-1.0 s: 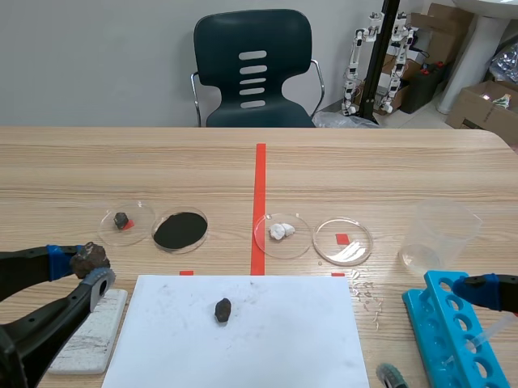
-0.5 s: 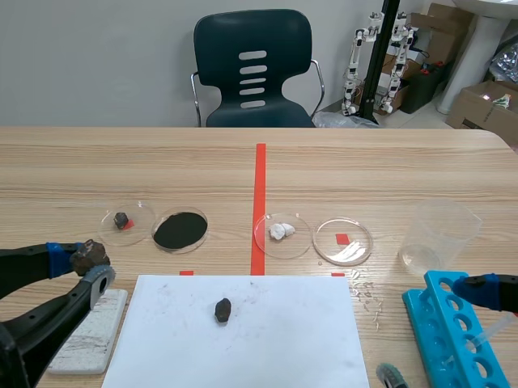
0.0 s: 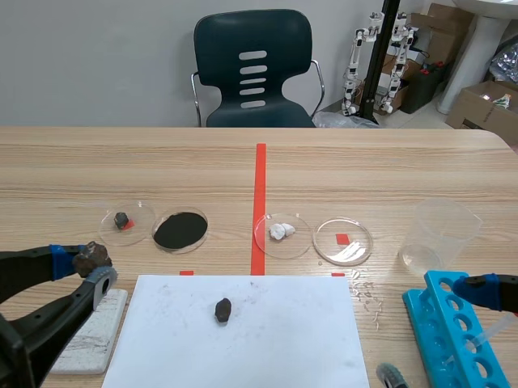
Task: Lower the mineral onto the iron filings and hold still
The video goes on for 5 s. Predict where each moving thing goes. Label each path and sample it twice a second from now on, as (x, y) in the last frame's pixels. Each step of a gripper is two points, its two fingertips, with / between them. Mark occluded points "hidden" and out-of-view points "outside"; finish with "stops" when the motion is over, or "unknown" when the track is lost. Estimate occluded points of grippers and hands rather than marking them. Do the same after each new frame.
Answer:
brown mineral chunk: (92, 259) (157, 242) hidden hidden hidden hidden hidden hidden (148, 192) (131, 208) (114, 224)
left gripper: (93, 255)/(109, 272) (154, 239)/(168, 247) (160, 233)/(174, 238) (165, 226)/(180, 230) (167, 225)/(183, 229) (167, 228)/(182, 231) (161, 213)/(175, 219) (155, 199)/(169, 208) (146, 190)/(160, 201) (129, 205)/(143, 217) (112, 221)/(127, 234)

